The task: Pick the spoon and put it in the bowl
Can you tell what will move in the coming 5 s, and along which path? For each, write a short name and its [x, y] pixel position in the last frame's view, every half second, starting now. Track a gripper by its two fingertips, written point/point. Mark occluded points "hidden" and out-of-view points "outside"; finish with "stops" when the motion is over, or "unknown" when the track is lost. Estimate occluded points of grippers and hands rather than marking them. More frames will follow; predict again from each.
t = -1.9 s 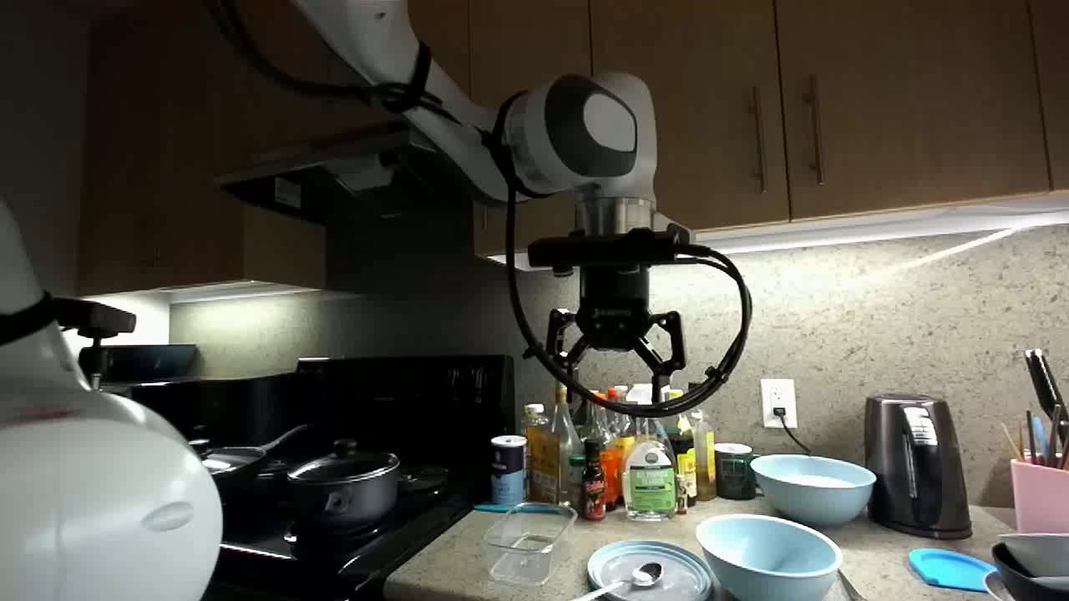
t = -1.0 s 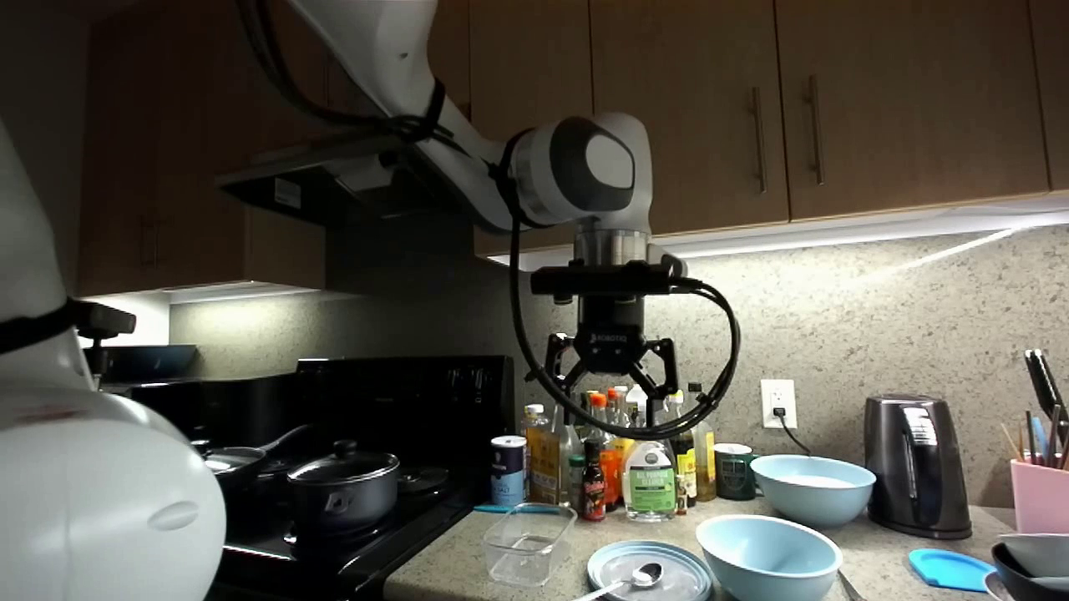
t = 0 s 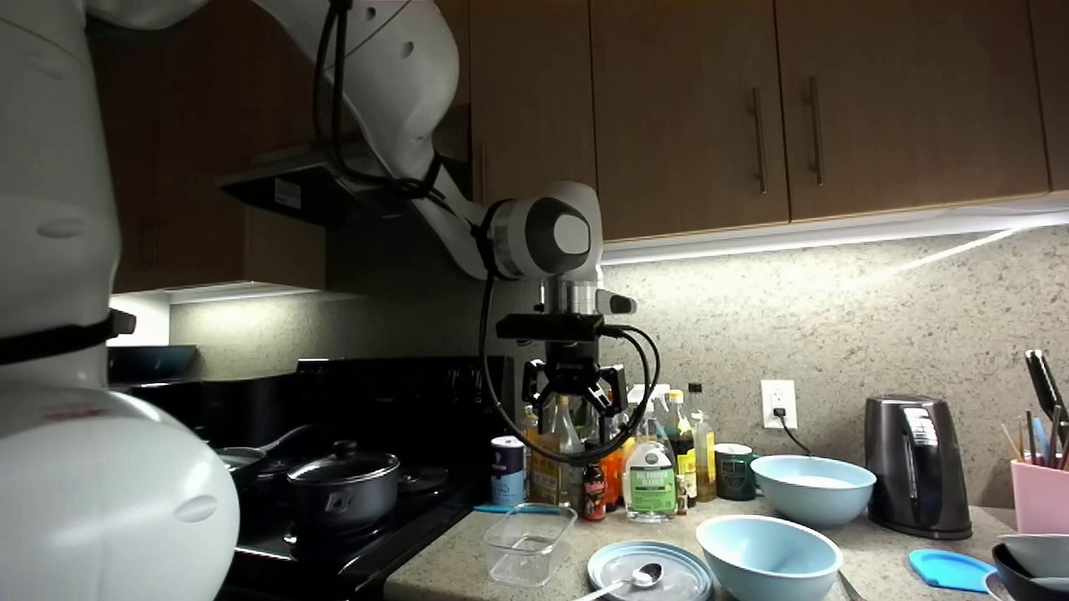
gripper: [602, 442]/[547, 434] [619, 487]/[573, 468] [625, 495]/[583, 474] [634, 533]/[602, 508] [634, 546]/[605, 522] [651, 558]/[622, 533] [656, 568]/[627, 543] [650, 575]/[622, 550] [649, 577]/[621, 552] outside/[584, 583] outside/[603, 599]

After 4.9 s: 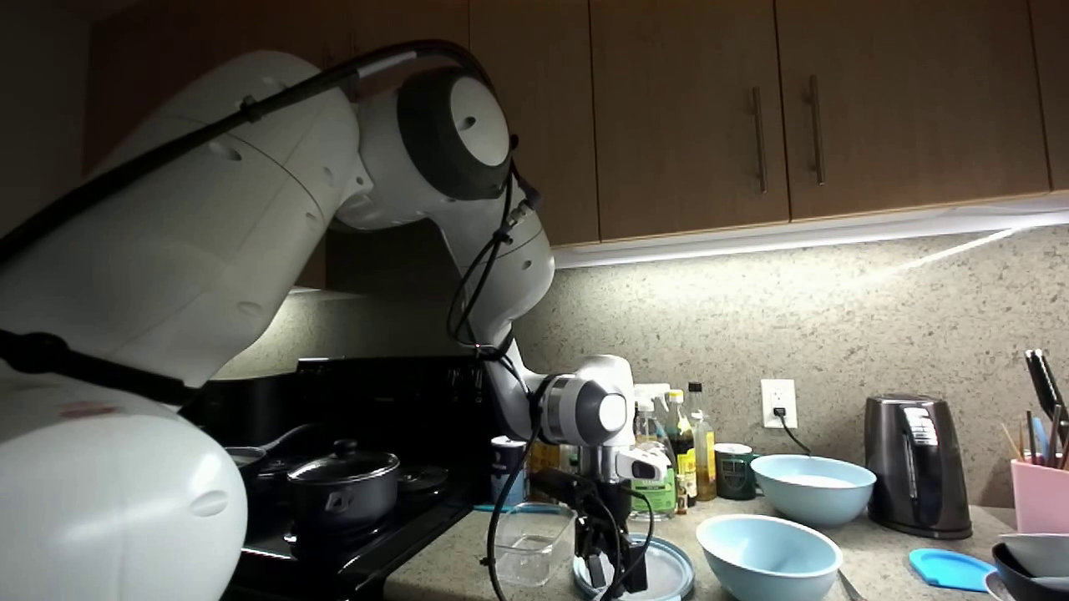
metal spoon: [613, 586] [618, 582] [623, 578] [625, 549] [626, 528] [645, 514] [670, 505] [689, 504] [709, 509] [731, 517] [753, 525]
gripper: outside/[597, 596] outside outside [629, 568]/[629, 568] [630, 542]/[630, 542] [641, 537]/[641, 537] [681, 514]/[681, 514] [687, 519]/[687, 519] [702, 521]/[702, 521] [716, 528]/[716, 528] [738, 534]/[738, 534]

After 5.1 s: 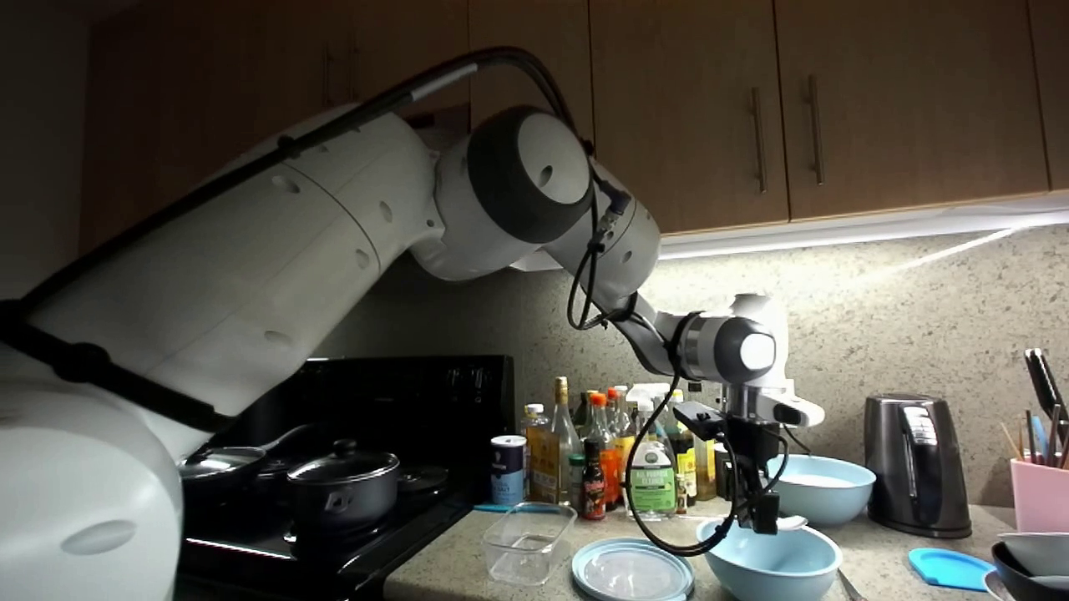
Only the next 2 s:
metal spoon: [758, 528] [742, 535] [725, 542] [720, 539] [713, 532]
gripper: [746, 540]/[746, 540] [729, 561]/[729, 561] [727, 559]/[724, 550] [737, 542]/[730, 524] [759, 495]/[749, 474]

